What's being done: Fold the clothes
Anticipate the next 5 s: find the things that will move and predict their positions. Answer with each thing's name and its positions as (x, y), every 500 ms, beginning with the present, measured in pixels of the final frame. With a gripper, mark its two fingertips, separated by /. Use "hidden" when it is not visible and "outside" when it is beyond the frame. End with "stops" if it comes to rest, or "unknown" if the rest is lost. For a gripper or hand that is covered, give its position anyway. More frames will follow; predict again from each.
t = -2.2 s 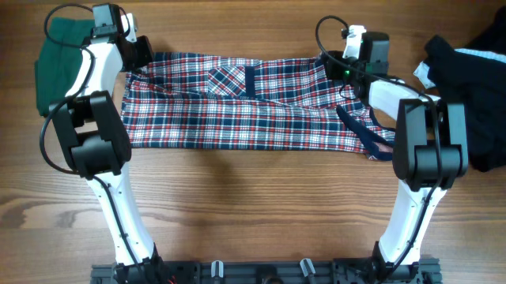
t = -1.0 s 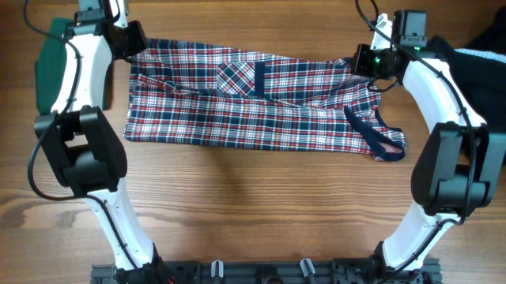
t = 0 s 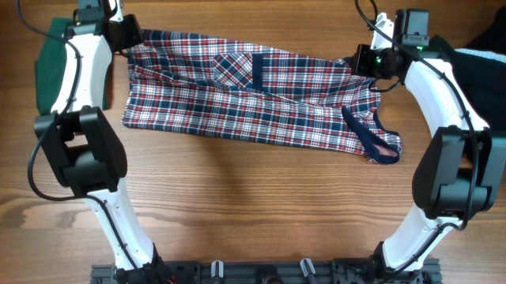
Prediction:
plaid garment with navy trim: (252, 95) (253, 99) (256, 105) (259, 112) (265, 120) (269, 126) stops
robot's left gripper: (131, 35)/(131, 35) (136, 52)/(136, 52) (126, 57)/(126, 57) (123, 68)/(123, 68) (127, 92)/(127, 92) (128, 93)/(128, 93) (117, 105)/(137, 98) (127, 96)/(127, 95) (150, 79)/(162, 77) (179, 74)/(201, 77) (179, 84)/(203, 88)
robot's right gripper: (351, 62)/(351, 62) (346, 77)/(347, 77) (359, 85)/(359, 85) (358, 111)/(358, 111) (363, 123)/(363, 123) (369, 133)/(369, 133) (362, 149)/(377, 156) (366, 131)/(384, 139) (337, 112)/(357, 117) (319, 117)/(339, 121) (326, 131)/(341, 137)

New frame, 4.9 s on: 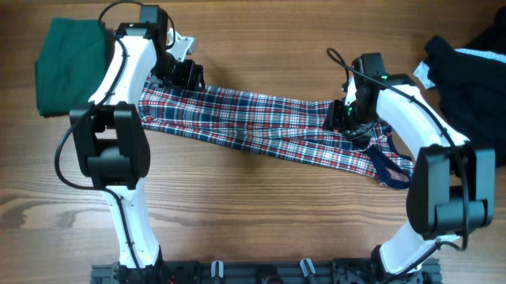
plaid garment with navy trim: (270, 127) (268, 121) (267, 107) stops
robot's left gripper: (179, 84)/(203, 88) (170, 82)/(198, 84) (164, 83)/(187, 82) (176, 109)/(176, 109) (179, 117)/(179, 117) stops
robot's right gripper: (325, 128)/(343, 134) (322, 114)/(337, 119) (318, 97)/(335, 101) (322, 97)/(346, 107) (346, 94)/(369, 109) (352, 97)/(361, 103) (357, 110)/(358, 110) (370, 113)/(370, 114) (362, 100)/(378, 110) (352, 106)/(365, 113) (355, 103)/(360, 106)

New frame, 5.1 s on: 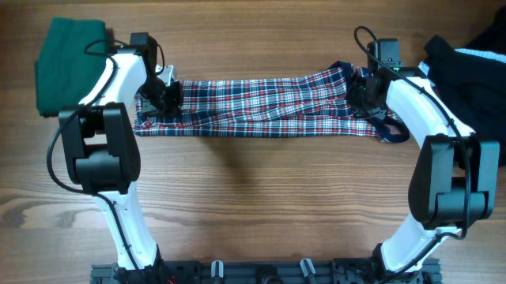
plaid garment with navy trim: (269, 107) (270, 109) (271, 117) (273, 129) (276, 139) (275, 140) (275, 140) (274, 136) (270, 120) (267, 110) (267, 110)
robot's left gripper: (179, 114)/(179, 114) (179, 114)/(179, 114) (179, 114)/(179, 114) (180, 114)/(180, 114) (180, 113)/(180, 113) (180, 113)/(180, 113) (180, 112)/(181, 112) (178, 110)/(184, 109) (166, 104)/(193, 99) (165, 100)/(193, 95) (178, 99)/(178, 98)
robot's right gripper: (355, 103)/(360, 106) (357, 114)/(357, 114) (365, 119)/(365, 119) (381, 143)/(381, 143) (372, 175)/(372, 175) (354, 162)/(383, 178) (355, 133)/(355, 133) (338, 146)/(338, 146) (329, 116)/(329, 117) (338, 98)/(338, 98) (335, 65)/(340, 66)

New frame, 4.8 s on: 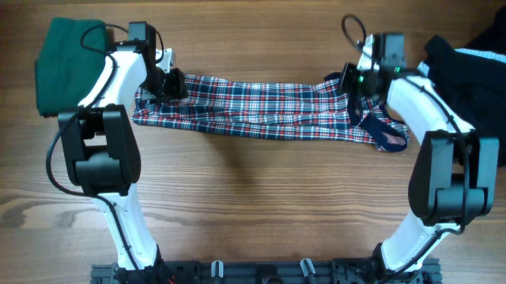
plaid garment with navy trim: (267, 110) (267, 110) (266, 110) (265, 109) (265, 109) (265, 109) (265, 109) (265, 109) (263, 107) (273, 107) (287, 108)
robot's left gripper: (171, 98)/(186, 96) (178, 99)/(178, 99) (158, 93)/(159, 93) (143, 90)/(143, 90) (134, 97)/(146, 91) (128, 101)/(150, 90) (143, 101)/(159, 94) (160, 102)/(160, 101) (142, 92)/(143, 92) (161, 85)/(162, 85) (221, 77)/(222, 77)
robot's right gripper: (340, 79)/(341, 79) (328, 72)/(338, 75) (305, 99)/(314, 101) (309, 109)/(318, 111) (306, 111)/(320, 113) (306, 110)/(320, 113) (305, 110)/(320, 113) (305, 110)/(320, 113) (300, 108)/(314, 111) (297, 98)/(313, 102) (304, 84)/(321, 87)

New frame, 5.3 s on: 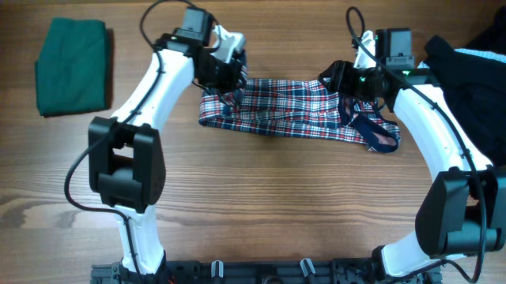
plaid garment with navy trim: (296, 109) (312, 113) (314, 114) (311, 112) (311, 112) (312, 113) (311, 113) (311, 112) (310, 111) (292, 106) (276, 102)
robot's left gripper: (243, 83)/(244, 83) (264, 92)/(285, 102) (267, 88)/(295, 102) (256, 59)/(256, 59) (281, 84)/(282, 84) (285, 87)/(285, 87) (243, 64)/(276, 66) (243, 85)/(245, 85) (228, 95)/(228, 95) (212, 93)/(212, 93) (188, 90)/(188, 90)
robot's right gripper: (321, 78)/(339, 83) (324, 77)/(343, 83) (324, 76)/(343, 83) (326, 76)/(342, 81) (328, 76)/(344, 81) (328, 76)/(344, 81) (325, 73)/(346, 79) (325, 73)/(346, 80) (326, 75)/(345, 81) (344, 78)/(362, 88) (351, 86)/(371, 96)

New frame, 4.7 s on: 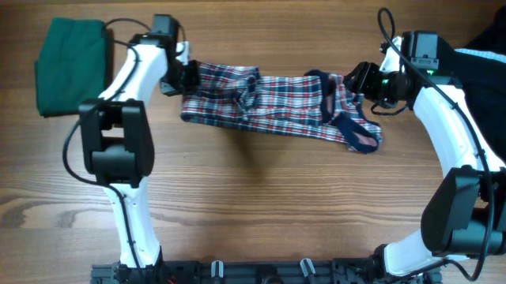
plaid garment with navy trim: (280, 103) (273, 102) (273, 102) (271, 102) (268, 101) (264, 100) (266, 99) (295, 97) (325, 93) (299, 90) (279, 85)
robot's left gripper: (194, 90)/(194, 90) (189, 90)/(189, 90) (189, 90)/(189, 90) (189, 90)/(189, 90) (189, 90)/(189, 90) (190, 90)/(190, 90) (188, 90)/(192, 90) (185, 95)/(212, 91) (179, 84)/(208, 79) (177, 83)/(208, 78) (161, 64)/(194, 58)
robot's right gripper: (346, 81)/(365, 91) (353, 95)/(373, 107) (360, 116)/(381, 130) (350, 114)/(368, 129) (332, 101)/(348, 115) (317, 105)/(321, 108) (338, 105)/(339, 106) (367, 100)/(368, 100) (394, 89)/(395, 89) (328, 65)/(328, 65) (278, 65)/(279, 65)

